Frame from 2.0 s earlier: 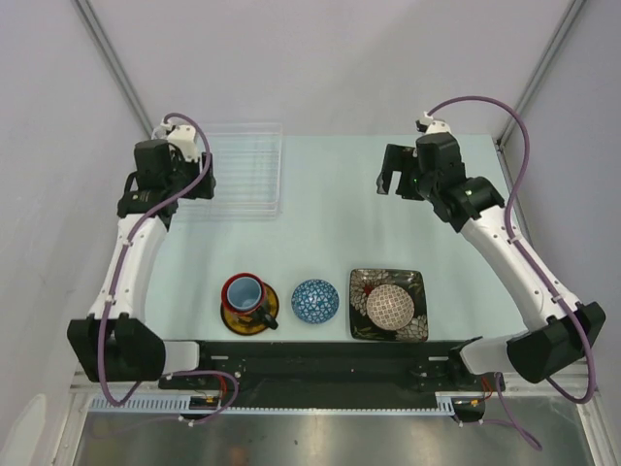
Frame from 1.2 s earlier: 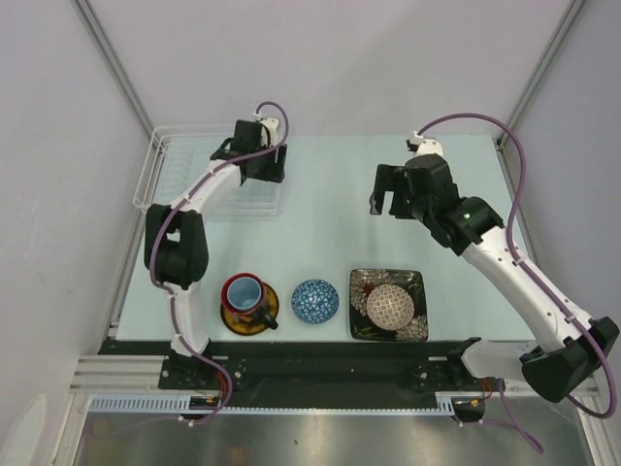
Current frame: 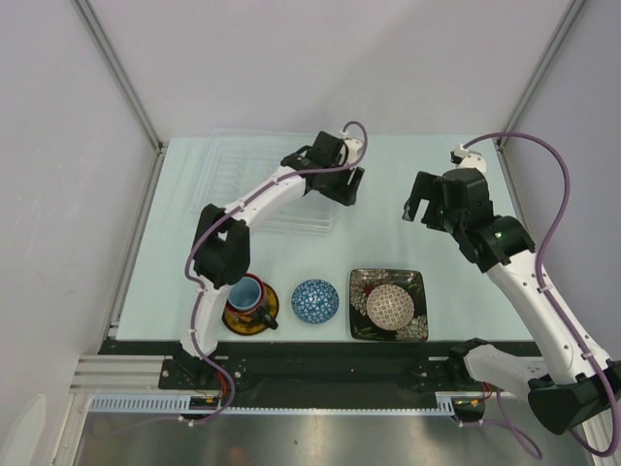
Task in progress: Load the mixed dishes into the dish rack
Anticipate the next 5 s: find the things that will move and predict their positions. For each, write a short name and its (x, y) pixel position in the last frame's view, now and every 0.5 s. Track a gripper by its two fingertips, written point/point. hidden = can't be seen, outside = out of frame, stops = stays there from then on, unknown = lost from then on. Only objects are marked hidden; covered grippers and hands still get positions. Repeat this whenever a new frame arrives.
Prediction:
clear dish rack: (271, 182) (284, 185) (284, 185) (284, 185) (293, 190) (305, 201) (319, 207) stops
robot's left gripper: (338, 193)/(355, 202) (308, 146)/(330, 153) (211, 180)/(235, 180) (198, 190)/(221, 190) (207, 213)/(228, 215) (232, 225)/(251, 231) (245, 220)/(264, 226) (248, 221)/(267, 228) (249, 217)/(267, 223) (232, 178)/(262, 188) (228, 185)/(258, 196)
robot's right gripper: (408, 205)/(444, 213) (399, 217)/(433, 225) (349, 202)/(380, 205) (341, 206)/(371, 209) (359, 211)/(388, 216) (376, 218)/(406, 224) (390, 231)/(420, 240) (386, 219)/(416, 228) (386, 192)/(415, 200) (371, 200)/(406, 200) (390, 299)/(420, 300)

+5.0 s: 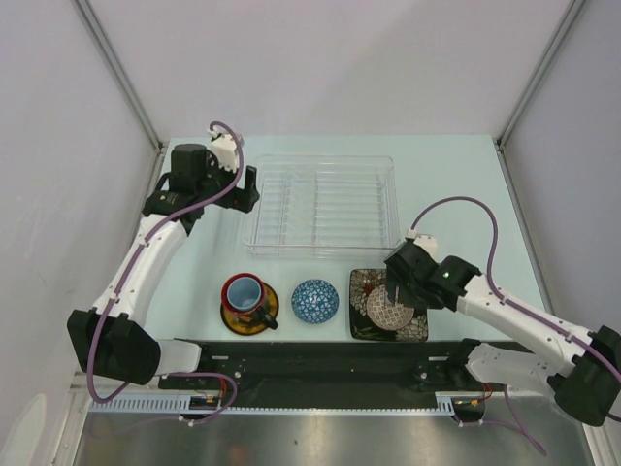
brown patterned bowl: (390, 307) (390, 307) (390, 307) (392, 306) (395, 298) (367, 219) (298, 177) (277, 176) (277, 181) (278, 182) (278, 186)
robot's left gripper: (228, 185)/(258, 196) (230, 195)/(258, 204) (224, 195)/(253, 204) (220, 195)/(250, 204) (220, 194)/(249, 202) (203, 190)/(232, 192) (205, 205)/(232, 206) (205, 210)/(232, 212) stops
robot's right gripper: (390, 299)/(420, 300) (360, 306)/(389, 299) (361, 316)/(386, 306) (372, 320)/(386, 314) (378, 312)/(378, 312) (346, 217)/(346, 217) (287, 159)/(287, 159) (275, 163)/(275, 163) (275, 176)/(275, 176) (272, 173)/(274, 175) (273, 174)/(284, 181)

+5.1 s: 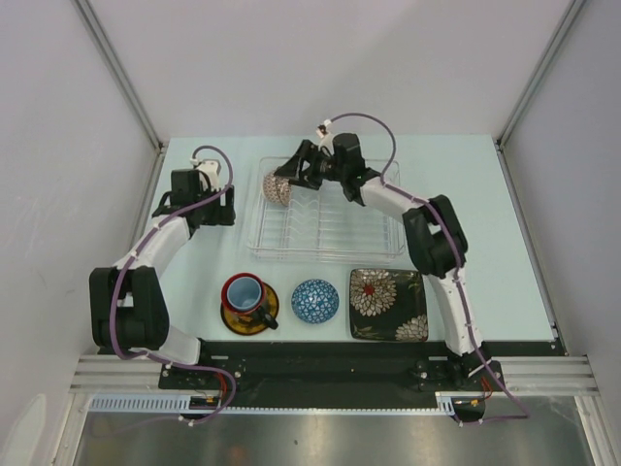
blue and red patterned bowl: (315, 301) (315, 301) (315, 301) (315, 301) hidden hidden (300, 207) (269, 202) (274, 209) (280, 220) (280, 227)
robot's right gripper: (277, 174)/(290, 180) (291, 213)/(313, 202) (311, 303)/(326, 278) (310, 324)/(320, 298) (307, 333)/(314, 314) (306, 313)/(306, 313) (293, 194)/(293, 194) (268, 193)/(268, 193) (272, 201)/(272, 201) (277, 209)/(277, 209) (277, 213)/(281, 218)

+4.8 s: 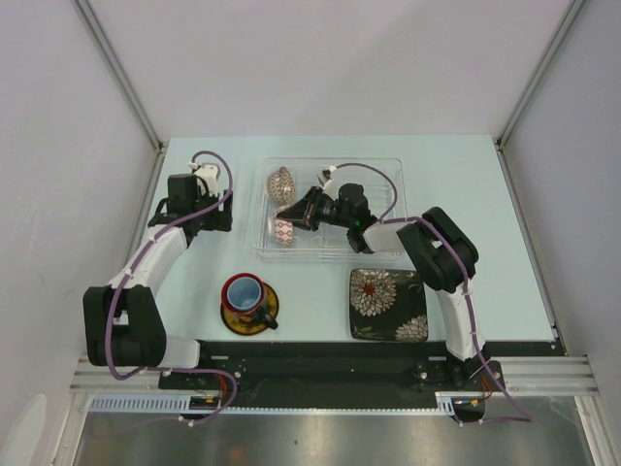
black floral square plate: (388, 305) (388, 305) (388, 305) (388, 305) (388, 305) (388, 305) (388, 305) (388, 305) (379, 305) (371, 305) (371, 305)
robot's left gripper: (203, 216)/(231, 219) (204, 218)/(231, 221) (204, 219)/(231, 222) (192, 220)/(220, 224) (189, 223)/(216, 227) (238, 193)/(261, 211) (303, 233)/(315, 259) (314, 260)/(320, 288) (317, 271)/(321, 298) (321, 269)/(325, 296) (324, 282)/(325, 308)
robot's right gripper: (278, 215)/(279, 216) (278, 214)/(284, 220) (267, 222)/(279, 213) (272, 285)/(279, 274) (333, 279)/(350, 268) (395, 283)/(419, 287) (404, 290)/(428, 301) (408, 298)/(432, 312) (398, 291)/(417, 305) (388, 302)/(404, 314) (387, 304)/(402, 316)

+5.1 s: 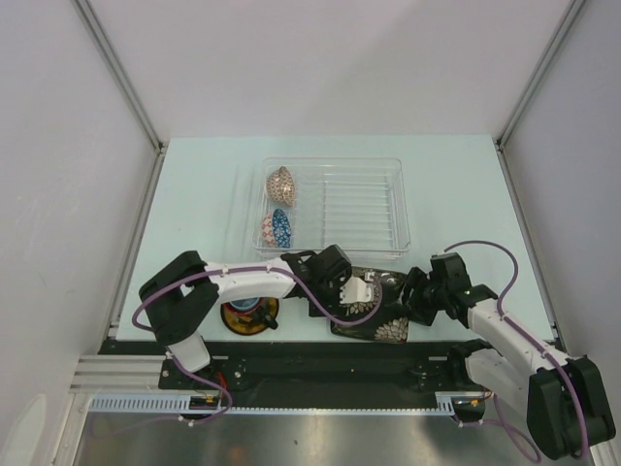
black floral square plate: (371, 305) (365, 300) (361, 298) (361, 299) (370, 295) (363, 245) (354, 189) (348, 164) (342, 167) stops
robot's left gripper: (328, 285)/(327, 311) (326, 289)/(324, 315) (329, 290)/(327, 317) (329, 289)/(327, 316) (331, 257)/(334, 287) (254, 175)/(276, 199) (216, 185)/(240, 194) (217, 196)/(238, 203) (220, 199)/(240, 204) (222, 201)/(242, 207) (223, 203)/(242, 208)
robot's right gripper: (386, 304)/(402, 316) (379, 298)/(392, 307) (376, 293)/(383, 298) (371, 308)/(375, 310) (381, 307)/(385, 307) (377, 216)/(381, 214) (350, 158)/(352, 154) (346, 144)/(347, 140) (331, 159)/(332, 155) stops

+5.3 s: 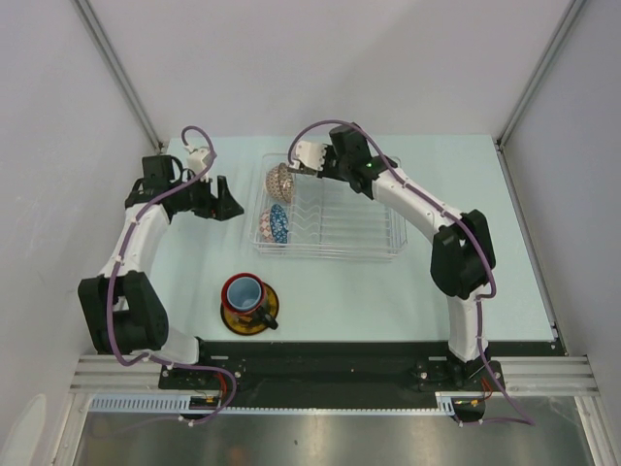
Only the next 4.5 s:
black floral square plate: (343, 170) (344, 157) (340, 160) (338, 162) (335, 167) (337, 172) (344, 168) (350, 165) (349, 168) (346, 170)
robot's left gripper: (224, 205)/(243, 210) (234, 219)/(253, 224) (233, 218)/(252, 224) (233, 219)/(252, 225) (233, 219)/(252, 225) (234, 218)/(252, 225) stops
robot's right gripper: (337, 160)/(338, 157) (338, 144)/(339, 140) (334, 153)/(335, 149) (331, 154)/(332, 150) (327, 157)/(328, 153) (328, 161)/(329, 157) (341, 156)/(342, 152) (346, 150)/(347, 146) (340, 158)/(341, 154) (338, 160)/(339, 156)

